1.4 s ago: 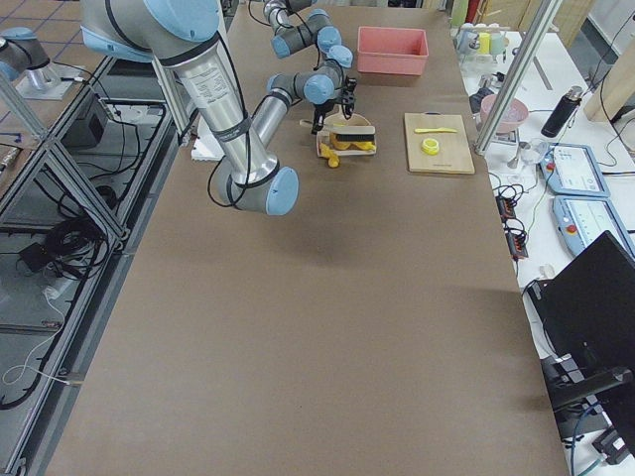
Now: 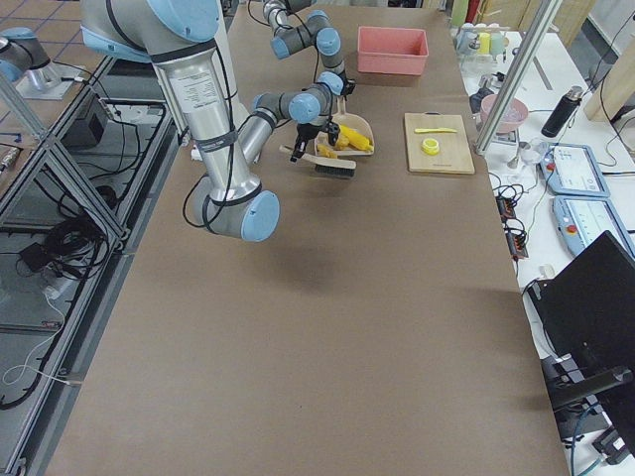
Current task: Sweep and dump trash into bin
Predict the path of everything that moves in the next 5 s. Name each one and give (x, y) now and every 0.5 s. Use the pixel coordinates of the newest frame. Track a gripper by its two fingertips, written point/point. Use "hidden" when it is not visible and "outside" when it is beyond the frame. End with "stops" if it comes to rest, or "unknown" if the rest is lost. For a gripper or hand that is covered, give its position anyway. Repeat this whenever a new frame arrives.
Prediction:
beige hand brush with black bristles: (324, 164) (323, 159) (322, 155) (321, 151) (325, 148) (328, 146) (332, 144) (337, 147) (342, 149) (344, 152) (344, 157)
tan toy ginger root: (327, 153) (327, 150) (326, 148) (326, 147) (327, 150) (328, 153) (328, 157) (325, 161) (322, 165) stops
robot's left gripper: (345, 100)/(337, 101) (345, 100)/(337, 101) (345, 101)/(337, 102) (343, 102)/(336, 103) (341, 104)/(334, 105) (340, 110)/(332, 111) (339, 112)/(332, 114) (340, 115)/(332, 116) (339, 115)/(332, 117) (340, 113)/(332, 115) (337, 104)/(330, 105)
robot's right gripper: (293, 156)/(292, 161) (287, 154)/(287, 158) (288, 150)/(287, 154) (291, 146)/(291, 150) (295, 141)/(295, 145) (297, 139)/(297, 144) (302, 136)/(301, 141) (312, 124)/(311, 129) (312, 135)/(311, 140) (311, 148)/(311, 153) (312, 150)/(311, 155)

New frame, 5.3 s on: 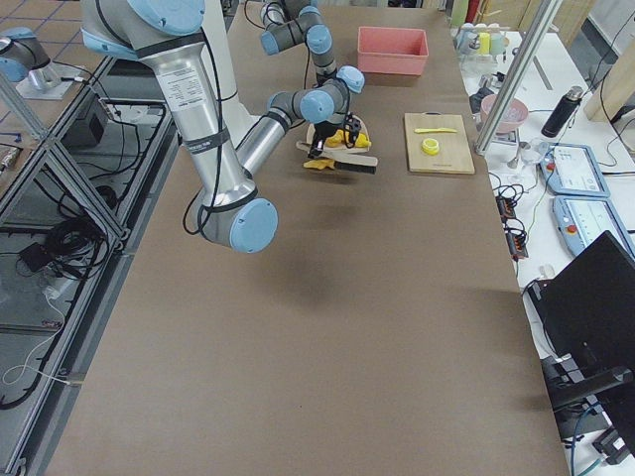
beige hand brush with black bristles: (344, 160) (341, 161) (337, 163) (333, 165) (329, 167) (324, 169) (320, 168) (317, 168) (315, 165) (316, 159) (316, 153)
brown toy potato: (331, 140) (330, 140) (328, 140) (326, 140) (325, 141) (324, 142) (322, 143) (320, 144) (318, 144) (316, 142) (314, 140)
robot's right gripper: (310, 152)/(310, 158) (308, 154)/(307, 159) (305, 158)/(304, 163) (301, 159)/(300, 164) (296, 163)/(295, 168) (292, 163)/(291, 168) (284, 162)/(284, 167) (283, 162)/(282, 167) (282, 160)/(281, 165) (285, 157)/(284, 161) (286, 147)/(285, 152)

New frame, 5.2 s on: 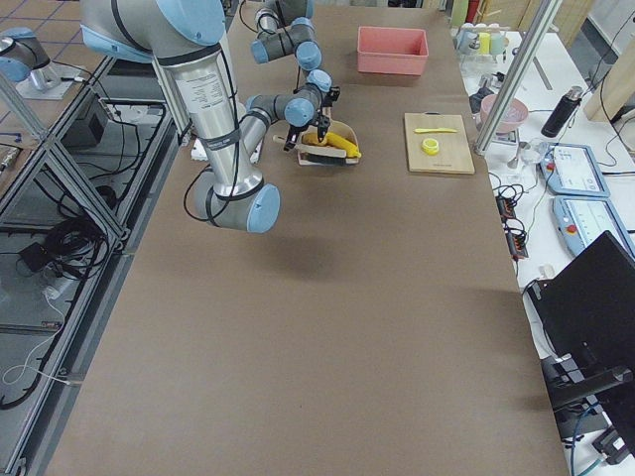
beige hand brush with black bristles: (316, 151) (317, 150) (321, 147) (325, 144) (329, 139) (335, 133) (343, 129) (355, 134) (357, 149) (356, 155) (354, 155)
beige dustpan: (328, 140) (329, 142) (329, 143) (329, 144) (328, 143) (326, 142) (326, 142) (335, 136) (357, 111) (375, 83) (389, 53)
yellow toy corn cob: (342, 145) (344, 147) (344, 148) (343, 149) (342, 149) (341, 148) (342, 146) (350, 141) (370, 116) (387, 88) (402, 56)
tan toy ginger root: (316, 156) (318, 156) (319, 156) (319, 156) (319, 155) (317, 154) (318, 152) (327, 146) (348, 122) (366, 94) (382, 64)
brown toy potato: (314, 140) (314, 140) (314, 142) (314, 144) (313, 144) (311, 142) (312, 141) (321, 135) (342, 111) (360, 84) (374, 54)
robot's left gripper: (330, 106)/(323, 107) (331, 109)/(323, 110) (331, 112)/(324, 114) (331, 114)/(324, 115) (330, 115)/(322, 117) (327, 117)/(320, 118) (327, 117)/(320, 119) (332, 114)/(325, 115) (345, 98)/(338, 100) (363, 63)/(355, 66) (381, 32)/(374, 35)
robot's right gripper: (286, 146)/(285, 150) (286, 144)/(285, 148) (290, 141)/(289, 146) (294, 139)/(293, 144) (295, 135)/(294, 140) (299, 131)/(297, 136) (311, 120)/(310, 126) (321, 128)/(320, 134) (320, 148)/(319, 154) (320, 157)/(320, 162) (318, 157)/(318, 162)

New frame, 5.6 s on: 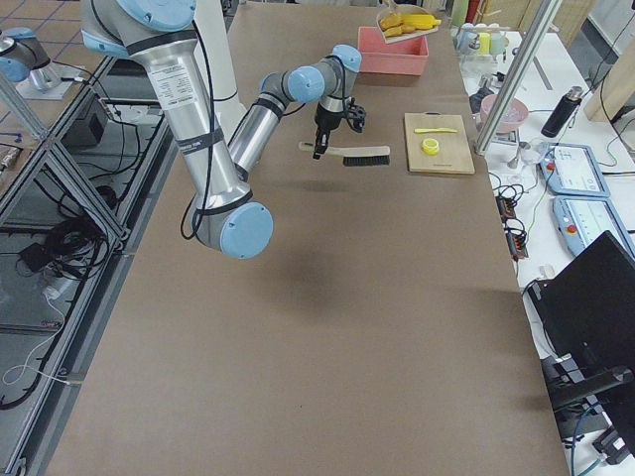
beige dustpan: (406, 19) (400, 12) (394, 6) (392, 3) (392, 4) (391, 5) (390, 6) (395, 3) (398, 4) (393, 24) (388, 44)
yellow toy corn cob: (419, 21) (411, 14) (404, 7) (400, 4) (400, 3) (386, 21) (371, 40) (376, 42) (380, 45) hidden hidden
tan toy ginger root: (399, 31) (393, 23) (387, 15) (385, 12) (386, 13) hidden hidden hidden hidden hidden hidden
brown toy potato: (391, 21) (386, 13) (380, 5) (379, 3) (380, 5) hidden hidden hidden hidden hidden hidden
robot's left gripper: (387, 2)/(381, 5) outside outside outside outside outside outside outside outside outside (384, 9)/(377, 11)

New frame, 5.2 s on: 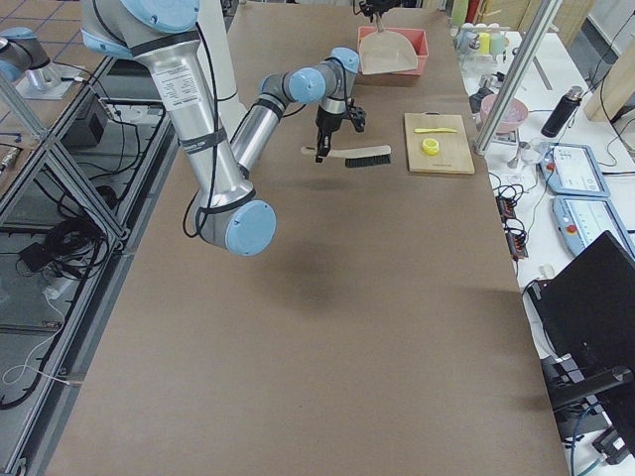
beige hand brush with black bristles: (354, 155) (354, 157) (353, 160) (354, 160) (354, 161) (355, 161) (361, 164) (367, 167) (370, 183) (369, 220) (366, 243)
beige dustpan: (386, 51) (376, 70) (367, 88) (364, 93) (360, 96) stops
robot's left gripper: (378, 20)/(371, 22) (365, 47)/(358, 48) (367, 59)/(360, 59) (363, 64)/(356, 64) (360, 68)/(353, 69) (361, 71)/(347, 71) (368, 63)/(348, 64) (379, 45)/(362, 51) (384, 27)/(373, 38) (382, 20)/(373, 32) (381, 19)/(373, 31)
robot's right gripper: (318, 157)/(318, 162) (317, 161)/(318, 166) (317, 162)/(318, 167) (318, 163)/(319, 167) (318, 163)/(319, 168) (319, 163)/(319, 167) (321, 161)/(321, 166) (327, 166)/(328, 171) (333, 187)/(335, 192) (327, 220)/(328, 226) (331, 245)/(330, 251)

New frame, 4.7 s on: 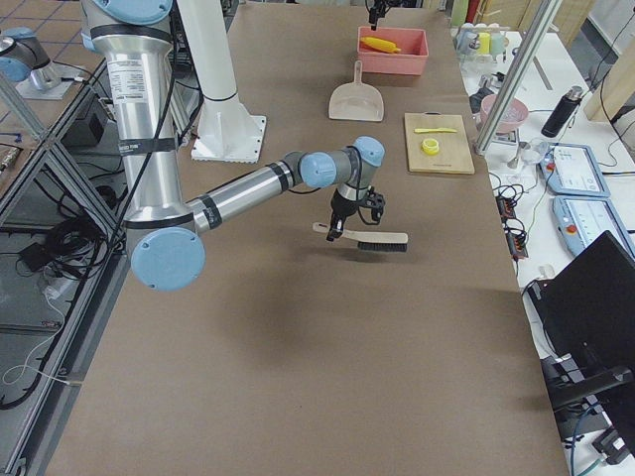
beige hand brush with black bristles: (368, 238) (364, 248) (361, 258) (357, 260) (353, 262) stops
robot's left gripper: (381, 19)/(373, 31) (381, 19)/(373, 31) (381, 19)/(373, 31) (381, 19)/(373, 31) (381, 19)/(373, 31) (382, 17)/(375, 29) (383, 9)/(377, 21) outside outside stops
robot's right gripper: (330, 234)/(329, 240) (328, 248)/(328, 254) (324, 253)/(323, 259) (323, 253)/(322, 263) (330, 238)/(327, 262) (339, 230)/(337, 255) (363, 272)/(367, 301) (373, 327)/(377, 363) (375, 333)/(378, 370) (379, 322)/(382, 359) (375, 305)/(378, 340)

